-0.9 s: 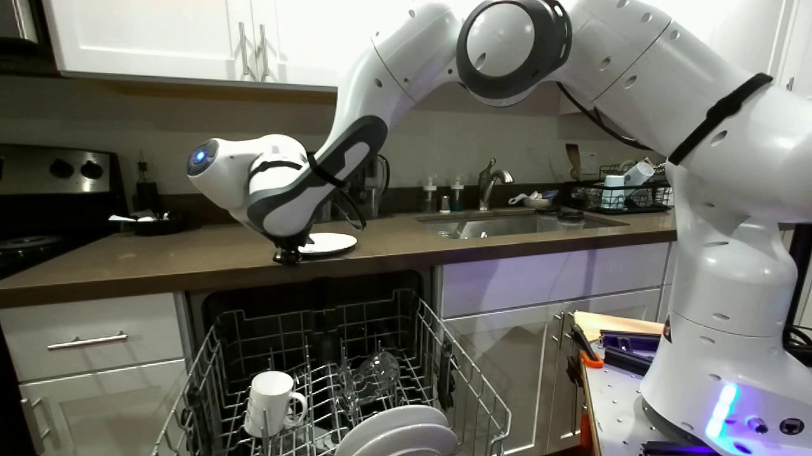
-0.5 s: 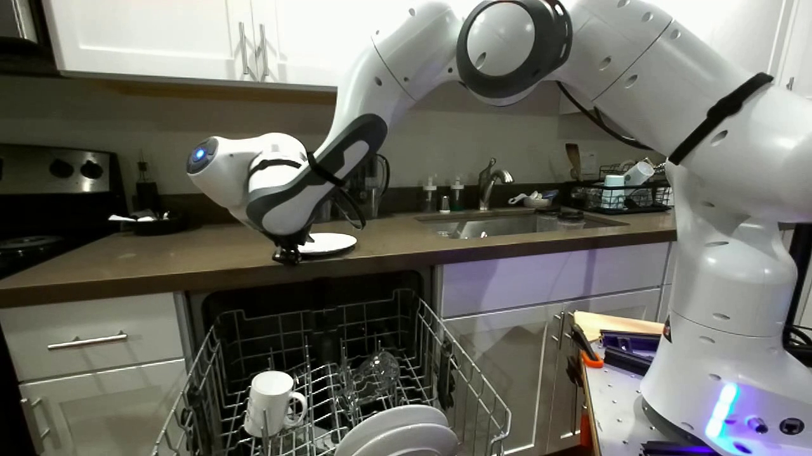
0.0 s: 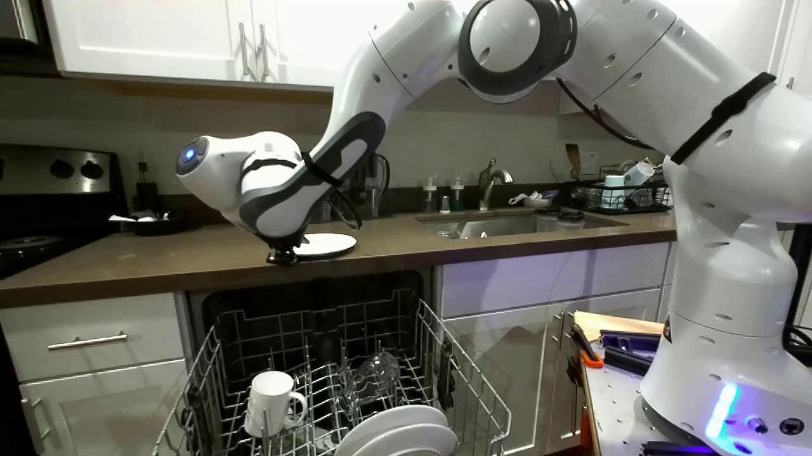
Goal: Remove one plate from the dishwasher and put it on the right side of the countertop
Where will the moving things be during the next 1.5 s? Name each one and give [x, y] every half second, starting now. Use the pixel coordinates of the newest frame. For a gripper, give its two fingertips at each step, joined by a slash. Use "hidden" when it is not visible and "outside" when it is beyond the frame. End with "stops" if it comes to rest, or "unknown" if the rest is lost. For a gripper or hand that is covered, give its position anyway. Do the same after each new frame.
gripper: [306, 243]/[301, 259] [303, 243]/[296, 261] [300, 247]/[293, 264] [325, 232]/[317, 251]

